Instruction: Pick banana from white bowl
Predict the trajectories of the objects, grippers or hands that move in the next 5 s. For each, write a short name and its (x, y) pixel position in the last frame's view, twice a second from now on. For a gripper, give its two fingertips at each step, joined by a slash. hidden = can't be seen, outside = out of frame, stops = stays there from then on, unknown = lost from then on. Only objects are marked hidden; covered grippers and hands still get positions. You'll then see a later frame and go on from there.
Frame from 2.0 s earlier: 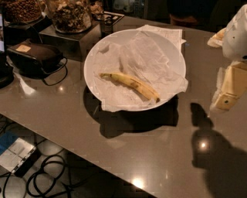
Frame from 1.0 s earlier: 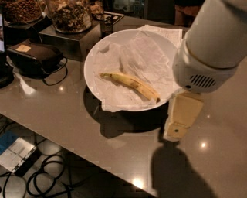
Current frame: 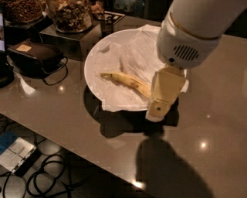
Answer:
robot gripper: (154, 119)/(165, 56) (146, 108)/(157, 53) (137, 97)/(149, 50) (132, 88)/(144, 49) (133, 86)/(145, 52) (132, 88)/(144, 58) (132, 89)/(144, 64) (132, 90)/(145, 68) (133, 90)/(145, 71) (134, 92)/(144, 75) (135, 94)/(143, 80)

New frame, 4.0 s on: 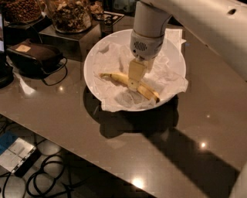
yellow banana: (132, 84) (132, 84) (132, 84) (132, 84) (132, 85) (132, 85) (131, 86) (128, 85) (123, 83) (117, 81) (110, 80)
crumpled white paper liner: (135, 74) (136, 74) (136, 74) (136, 75) (136, 75) (135, 76) (131, 75) (133, 75) (134, 75) (134, 75) (130, 75)
robot gripper: (133, 90)/(145, 71) (134, 92)/(144, 75) (135, 94)/(143, 80) (136, 95)/(142, 83) (137, 95)/(141, 84) (136, 95)/(140, 85) (135, 96)/(140, 85) (132, 94)/(137, 84) (128, 92)/(132, 81) (123, 90)/(127, 79) (117, 87)/(121, 76)

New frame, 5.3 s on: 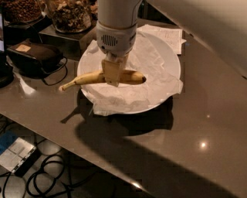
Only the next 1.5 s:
yellow banana: (106, 79) (100, 82) (94, 85) (90, 87)
robot gripper: (113, 85)/(117, 74) (107, 88)/(112, 76) (102, 91)/(106, 78) (98, 93)/(102, 79)

